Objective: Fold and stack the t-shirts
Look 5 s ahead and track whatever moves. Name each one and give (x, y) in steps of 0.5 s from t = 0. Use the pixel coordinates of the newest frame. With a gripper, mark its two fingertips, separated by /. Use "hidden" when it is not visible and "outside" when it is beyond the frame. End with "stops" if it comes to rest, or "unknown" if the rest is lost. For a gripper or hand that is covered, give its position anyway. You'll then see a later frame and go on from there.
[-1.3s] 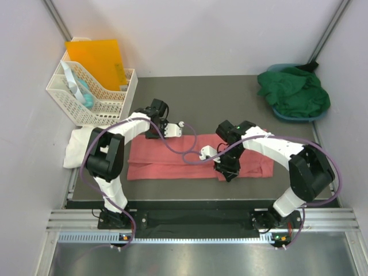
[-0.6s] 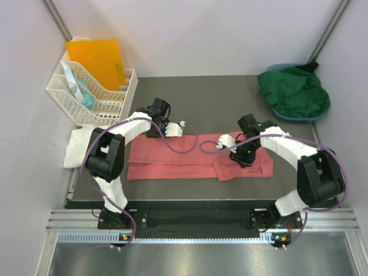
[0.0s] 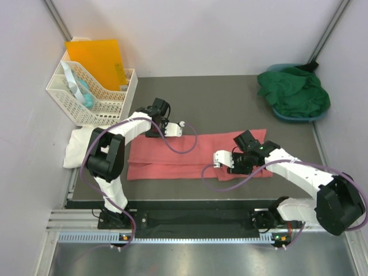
robot's right gripper: (239, 172)/(239, 165) (234, 178)/(233, 171) (233, 182)/(231, 176) (231, 178)/(231, 178) (231, 181)/(230, 176) (230, 177)/(229, 176) (224, 177)/(224, 176) (225, 181)/(225, 181) (225, 180)/(224, 177) (222, 179)/(221, 176) (221, 180)/(221, 180)

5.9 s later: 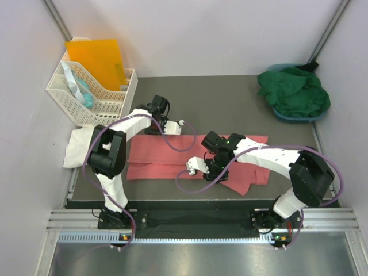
coral red t-shirt: (202, 160) (202, 160) (202, 160) (204, 157) (208, 149) (213, 141) stops
robot's left gripper: (151, 127)/(150, 133) (152, 126)/(151, 131) (150, 128)/(150, 133) (145, 134)/(145, 139) (143, 127)/(144, 131) (141, 125)/(142, 130) (146, 128)/(146, 133) (147, 127)/(147, 132) (147, 126)/(147, 131) (147, 127)/(147, 132) (152, 146)/(152, 146)
robot's right gripper: (216, 183)/(214, 177) (235, 147)/(236, 146) (250, 141)/(251, 141) (259, 143)/(259, 143) (258, 120)/(258, 120) (251, 102)/(251, 102) (243, 102)/(246, 98) (238, 122)/(238, 122) (238, 144)/(238, 144) (242, 154)/(242, 154) (246, 121)/(247, 120)

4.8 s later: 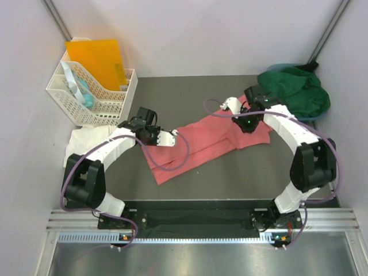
coral red t-shirt: (213, 139) (213, 139) (213, 139) (212, 142) (211, 145) (210, 145) (210, 145) (210, 145) (207, 141) (194, 131) (184, 127)
robot's left gripper: (150, 137)/(149, 141) (157, 156)/(157, 156) (161, 159)/(161, 159) (167, 177)/(167, 177) (175, 168)/(175, 168) (202, 122)/(202, 122) (211, 126)/(211, 126) (210, 122)/(210, 122) (204, 116)/(204, 116) (186, 106)/(186, 106) (166, 108)/(167, 110)
robot's right gripper: (243, 132)/(244, 131) (248, 111)/(249, 110) (248, 109)/(248, 108) (248, 110)/(248, 109) (247, 114)/(247, 113) (269, 108)/(272, 106) (282, 103)/(285, 101) (281, 93)/(283, 91) (276, 92)/(279, 90) (274, 92)/(277, 90) (271, 93)/(274, 91)

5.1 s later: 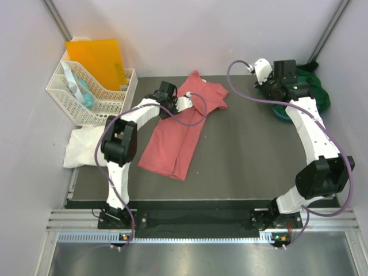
coral red t-shirt: (182, 126) (182, 126) (182, 126) (182, 126) (182, 127) (187, 134) (191, 141) (193, 141) stops
robot's left gripper: (165, 111)/(167, 116) (122, 82)/(127, 86) (75, 92)/(82, 94) (80, 92)/(88, 94) (83, 91)/(90, 94) (89, 89)/(96, 92) (93, 77)/(101, 81) (95, 81)/(103, 85) (101, 87)/(108, 91) (104, 87)/(110, 92) (107, 89)/(113, 94)
robot's right gripper: (265, 96)/(268, 94) (211, 131)/(212, 131) (178, 146)/(178, 145) (175, 153)/(175, 152) (176, 154)/(176, 154) (188, 167)/(188, 167) (197, 180)/(197, 180) (202, 180)/(202, 180) (193, 181)/(193, 168) (192, 201)/(190, 186) (189, 201)/(187, 186)

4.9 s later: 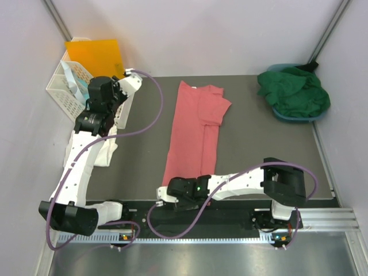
coral red t-shirt: (194, 142) (194, 142) (194, 142) (194, 142) (195, 141) (196, 136) (197, 129) (198, 125) (198, 123) stops
robot's left gripper: (107, 89)/(113, 95) (106, 88)/(112, 93) (106, 87)/(112, 93) (110, 98)/(115, 104) (117, 106)/(122, 113) (121, 108)/(125, 114) (124, 109)/(128, 115) (129, 112)/(133, 118) (132, 113)/(135, 120) (132, 113)/(135, 119) (128, 109)/(132, 116)
robot's right gripper: (189, 200)/(187, 185) (186, 207)/(184, 191) (187, 203)/(186, 188) (186, 198)/(186, 189) (187, 197)/(187, 190) (192, 176)/(192, 176) (197, 158)/(197, 158) (199, 136)/(199, 136) (196, 128)/(196, 127) (197, 120)/(197, 114) (200, 131)/(200, 123)

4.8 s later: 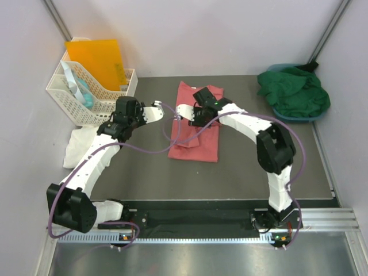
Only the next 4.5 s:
coral red t-shirt: (198, 122) (198, 122) (198, 122) (198, 122) (198, 122) (198, 122) (198, 122) (198, 122) (196, 127) (193, 139)
robot's left gripper: (131, 112)/(134, 118) (119, 99)/(126, 106) (110, 95)/(117, 102) (109, 92)/(117, 99) (111, 92)/(119, 99) (111, 91)/(119, 97) (109, 85)/(118, 92) (109, 85)/(117, 91) (108, 83)/(117, 90) (109, 74)/(118, 82)
robot's right gripper: (202, 125)/(202, 119) (195, 150)/(194, 143) (192, 153)/(190, 146) (185, 135)/(185, 135) (179, 131)/(178, 125) (182, 131)/(181, 124) (192, 165)/(193, 157) (189, 160)/(192, 153) (190, 157)/(190, 157) (187, 167)/(187, 167)

